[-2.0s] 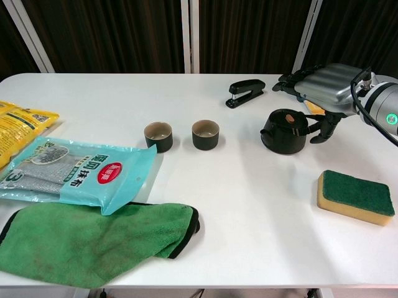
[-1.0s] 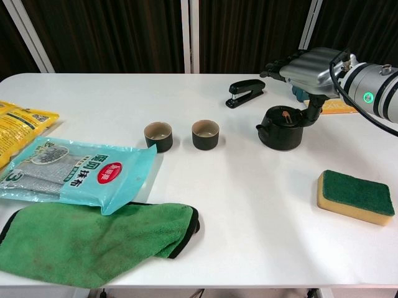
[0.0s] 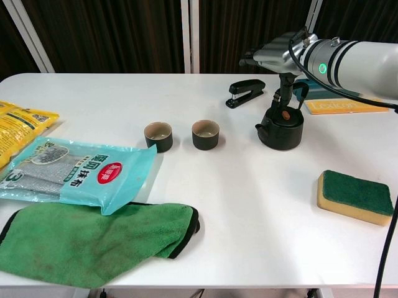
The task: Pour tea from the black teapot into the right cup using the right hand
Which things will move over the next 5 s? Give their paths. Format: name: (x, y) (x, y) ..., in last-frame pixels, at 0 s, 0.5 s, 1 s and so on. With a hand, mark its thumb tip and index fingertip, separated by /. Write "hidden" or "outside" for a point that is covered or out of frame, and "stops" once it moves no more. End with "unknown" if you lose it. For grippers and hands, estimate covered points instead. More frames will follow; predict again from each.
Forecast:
right robot hand: (274, 110)/(240, 63) (293, 108)/(251, 66) (305, 117)/(260, 76) (291, 123)/(252, 84) (292, 124)/(263, 97) (298, 128)/(274, 107) (298, 132)/(278, 113) (300, 135)/(284, 115) (302, 139)/(286, 115) (304, 141)/(288, 115) (302, 140)/(288, 112)

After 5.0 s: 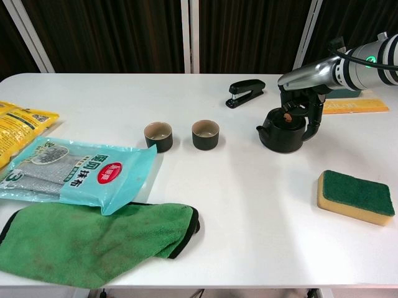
black teapot: (284, 128) (284, 128) (295, 130) (302, 122) (310, 115) (305, 110) (301, 110) (300, 111) (299, 110) (286, 94) (270, 86)
right robot hand: (302, 140)/(288, 112) (302, 135)/(289, 109) (302, 130)/(296, 102) (302, 122)/(300, 92) (290, 113)/(302, 83) (283, 107)/(298, 77) (279, 106)/(295, 76) (277, 101)/(295, 76) (276, 95)/(295, 75) (265, 77)/(284, 58) (249, 70)/(267, 50)

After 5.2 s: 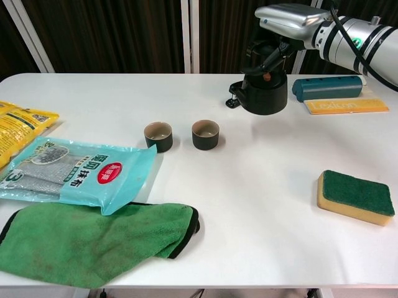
black teapot: (263, 85) (249, 95) (240, 98) (239, 97) (237, 98) (233, 99) (233, 99) (233, 99) (235, 98) stops
right robot hand: (241, 71)/(259, 50) (226, 84)/(242, 61) (216, 91)/(230, 65) (213, 93)/(226, 67) (211, 95)/(223, 69) (206, 98)/(218, 72) (205, 100)/(215, 73) (205, 101)/(215, 75) (207, 102)/(216, 75) stops

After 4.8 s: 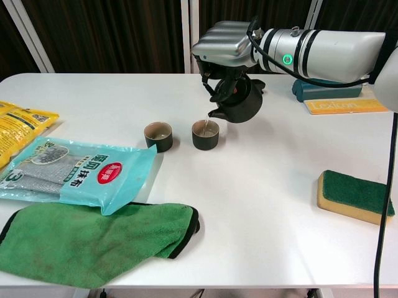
black teapot: (237, 96) (236, 97) (236, 96) (235, 96) (234, 95) (232, 90) (233, 75) (269, 83) (323, 115) (329, 129) (324, 133)
right robot hand: (210, 101)/(217, 74) (210, 102)/(216, 76) (209, 102)/(215, 76) (208, 102)/(214, 76) (208, 101)/(213, 76) (206, 88)/(216, 61) (209, 61)/(227, 34) (251, 62)/(275, 37) (308, 95)/(333, 75) (314, 114)/(336, 94) (311, 117)/(333, 99)

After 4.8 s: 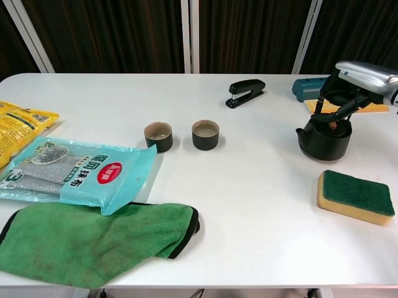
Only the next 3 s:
right robot hand: (312, 117)/(334, 98) (310, 119)/(333, 99) (306, 125)/(328, 101) (298, 122)/(323, 103) (299, 124)/(323, 106) (323, 108)/(332, 64) (341, 96)/(340, 30)

